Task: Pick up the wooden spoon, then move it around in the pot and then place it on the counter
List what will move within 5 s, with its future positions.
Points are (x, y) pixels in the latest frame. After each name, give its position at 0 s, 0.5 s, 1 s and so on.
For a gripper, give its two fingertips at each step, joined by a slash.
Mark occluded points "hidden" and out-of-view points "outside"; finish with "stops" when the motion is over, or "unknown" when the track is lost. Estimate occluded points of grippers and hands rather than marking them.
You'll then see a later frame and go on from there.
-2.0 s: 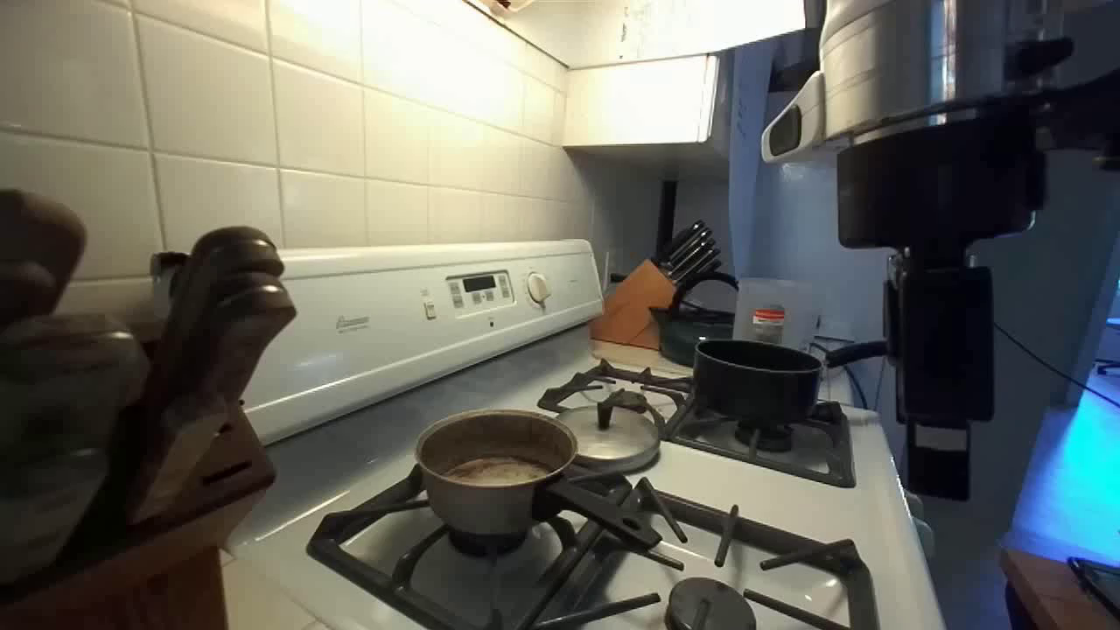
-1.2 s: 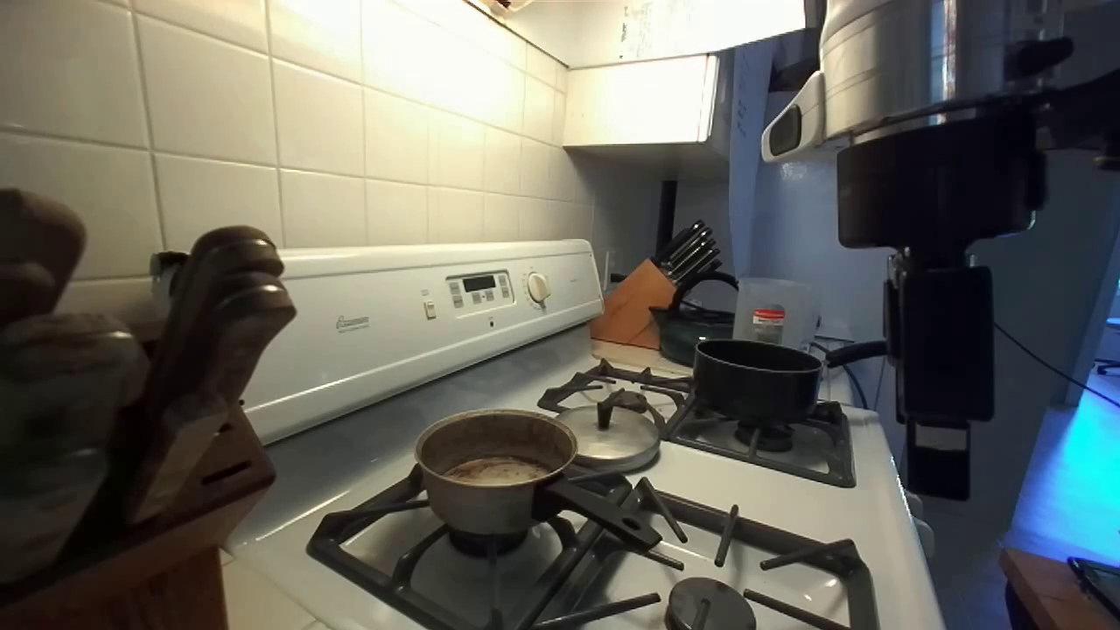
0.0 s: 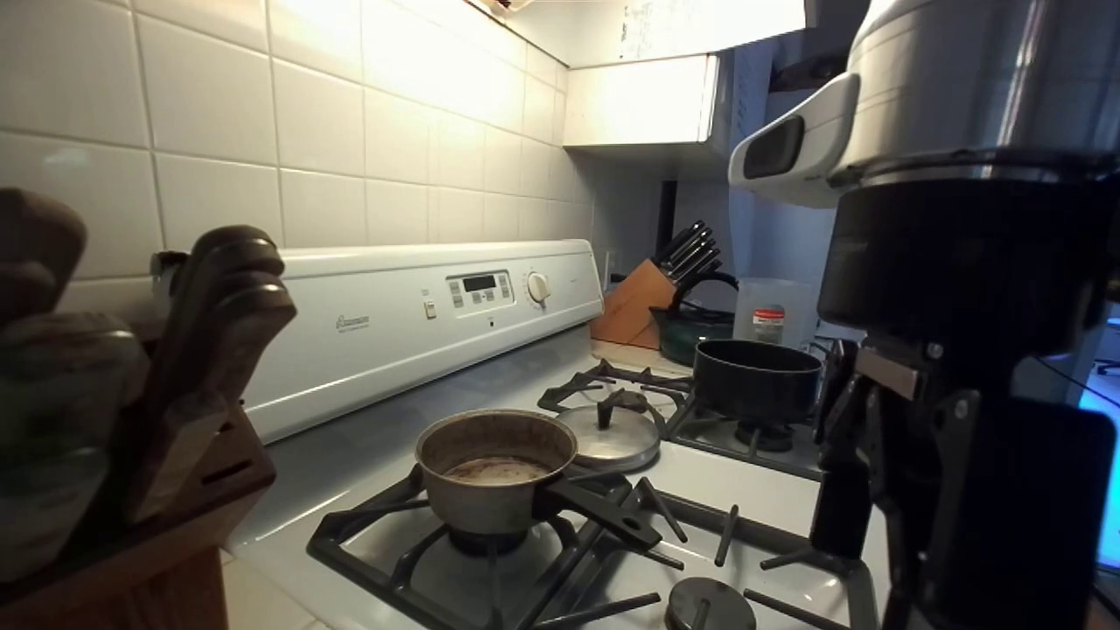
gripper: (835, 557)/outside (721, 621)/outside outside outside outside outside outside outside outside outside outside

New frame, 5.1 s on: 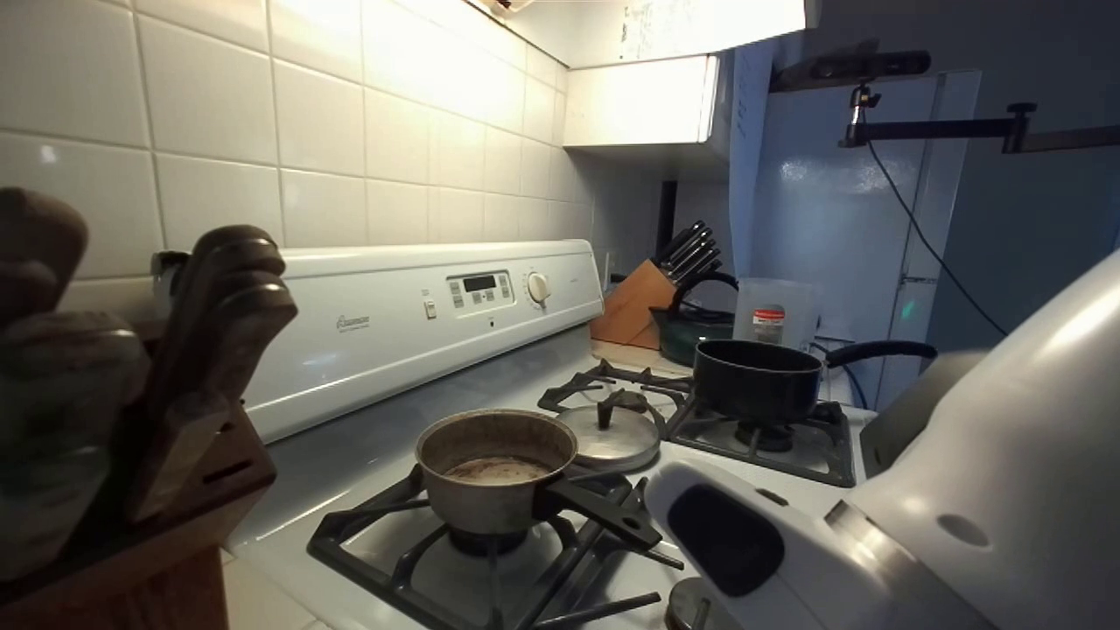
wooden slotted spoon: hidden hidden hidden hidden hidden (486, 467) (562, 393) (633, 369) (662, 343) (692, 318) (732, 315)
gripper: outside outside outside outside outside (542, 441)/(529, 455) (599, 398)/(586, 407) (684, 336)/(670, 342) (713, 331)/(699, 336) (721, 316)/(706, 321) (757, 306)/(742, 311)

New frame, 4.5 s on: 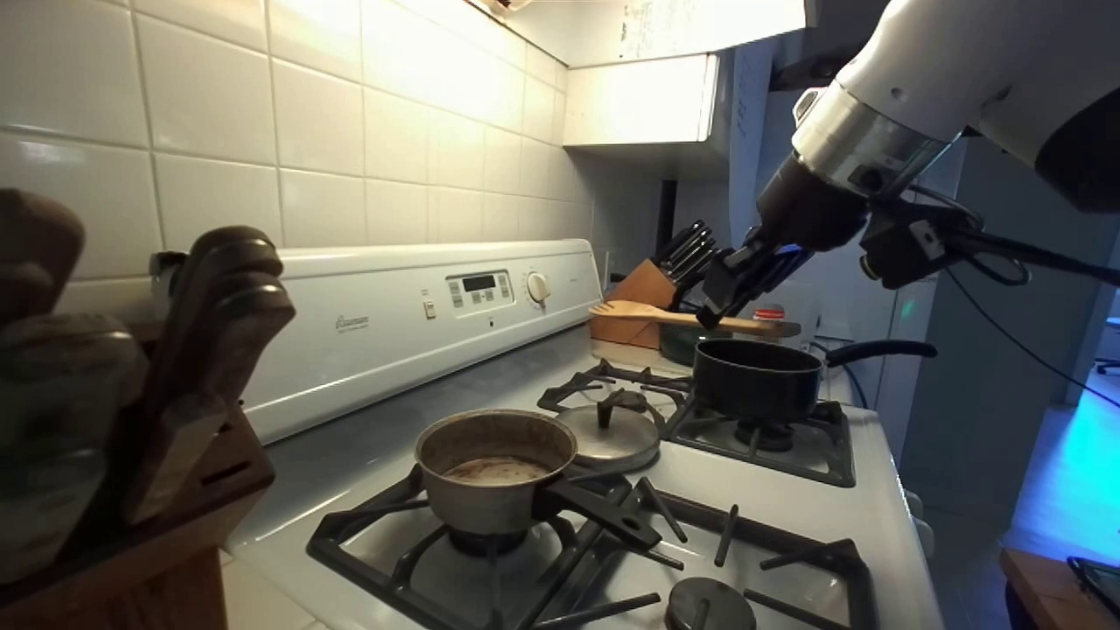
wooden slotted spoon: (689, 319) (729, 315) (768, 311) (803, 314) (825, 329) (839, 343) (832, 352) (813, 347) (803, 340) (798, 337) (813, 329)
gripper: (719, 317)/(705, 323) (754, 306)/(740, 310) (792, 305)/(779, 311) (827, 307)/(816, 315) (853, 320)/(843, 330) (864, 331)/(854, 342) (851, 343)/(840, 354) (830, 336)/(819, 345) (806, 331)/(795, 340) (805, 329)/(795, 337) (835, 309)/(824, 317)

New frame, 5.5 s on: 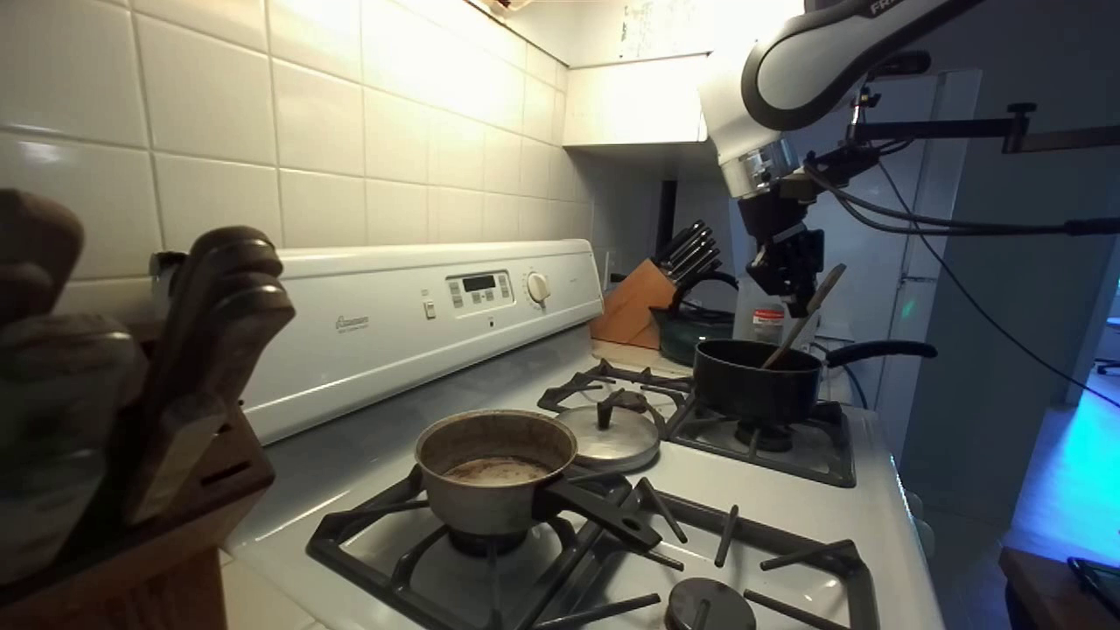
wooden slotted spoon: (793, 333) (801, 329) (809, 326) (816, 324) (805, 325) (765, 328) (754, 327) (785, 325) (805, 324) (798, 324) (758, 325)
gripper: (811, 310)/(800, 317) (771, 320)/(760, 327) (792, 318)/(784, 325) (833, 300)/(825, 307) (822, 304)/(814, 310) (773, 312)/(764, 318) (758, 312)/(749, 320) (791, 310)/(784, 317) (828, 303)/(822, 310) (814, 303)/(806, 309) (766, 311)/(757, 318)

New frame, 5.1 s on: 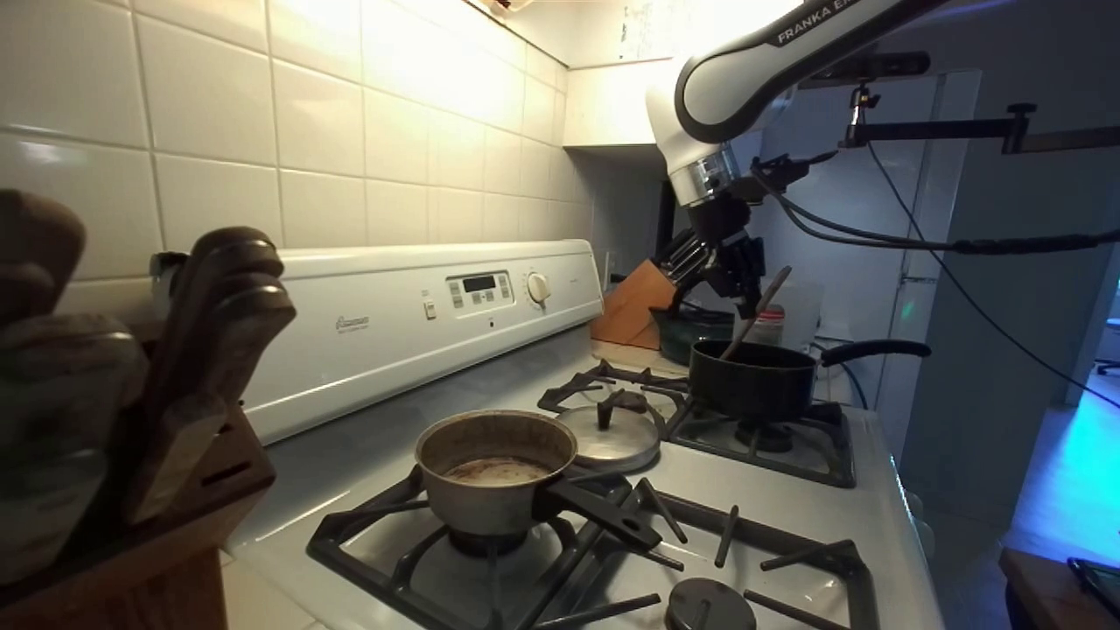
wooden slotted spoon: (747, 326) (760, 326) (800, 320) (807, 320) (770, 324) (756, 324) (784, 324) (778, 337) (773, 329) (805, 324) (809, 301)
gripper: (759, 311)/(751, 318) (770, 308)/(763, 314) (815, 302)/(810, 308) (823, 299)/(817, 305) (779, 308)/(771, 314) (765, 312)/(758, 317) (799, 307)/(792, 312) (792, 328)/(782, 332) (795, 322)/(784, 324) (836, 313)/(827, 315) (847, 297)/(840, 299)

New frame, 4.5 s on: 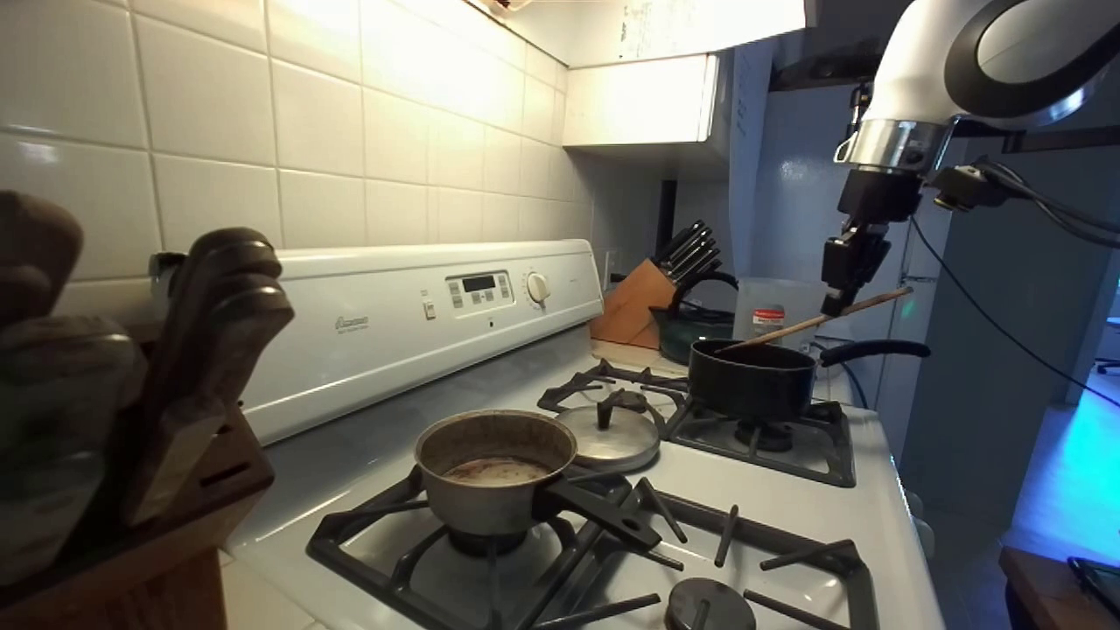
wooden slotted spoon: (807, 324) (809, 300) (813, 282) (821, 273) (829, 265) (844, 267) (861, 273) (891, 339) (811, 521) (779, 599) (770, 628)
gripper: (838, 314)/(830, 316) (847, 296)/(840, 297) (835, 256)/(835, 257) (847, 238)/(861, 237) (898, 241)/(925, 243) (909, 245)/(937, 248) (950, 251)/(989, 257) (1091, 294)/outside (1062, 455)/outside (1003, 529)/(1089, 584) (996, 628)/outside

